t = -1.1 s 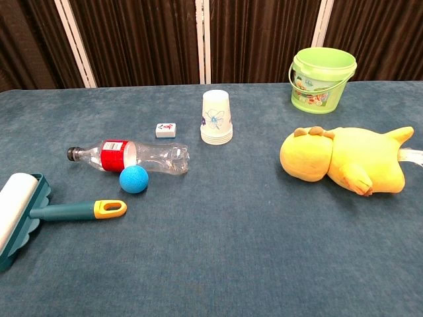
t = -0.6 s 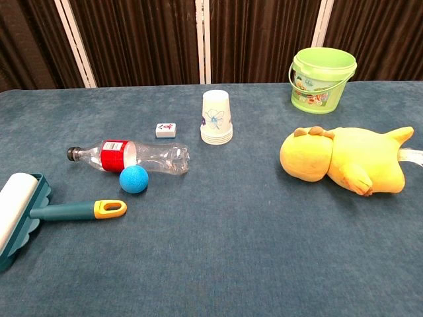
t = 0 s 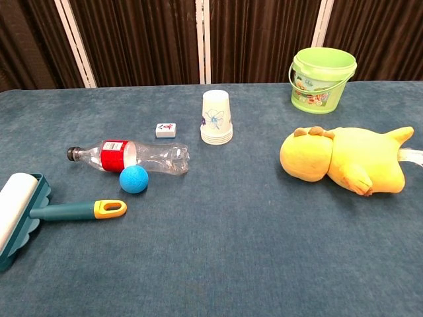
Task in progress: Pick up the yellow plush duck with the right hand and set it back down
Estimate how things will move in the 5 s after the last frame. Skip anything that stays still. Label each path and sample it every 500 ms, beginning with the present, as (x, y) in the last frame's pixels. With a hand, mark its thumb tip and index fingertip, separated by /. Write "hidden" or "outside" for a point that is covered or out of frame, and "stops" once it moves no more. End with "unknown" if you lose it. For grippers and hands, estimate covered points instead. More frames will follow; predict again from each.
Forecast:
yellow plush duck: (346, 158) (346, 158) (346, 158) (346, 158) (348, 160) (354, 156) (344, 160) (332, 151) (344, 154) (352, 156) (349, 163)
right robot hand: outside outside (381, 130)/(352, 97) (356, 147)/(333, 115) (348, 162)/(331, 129) (355, 161)/(339, 128) (345, 166)/(326, 133) (317, 157)/(293, 124) (344, 159)/(320, 126) (377, 146)/(351, 113) (399, 139)/(369, 103)

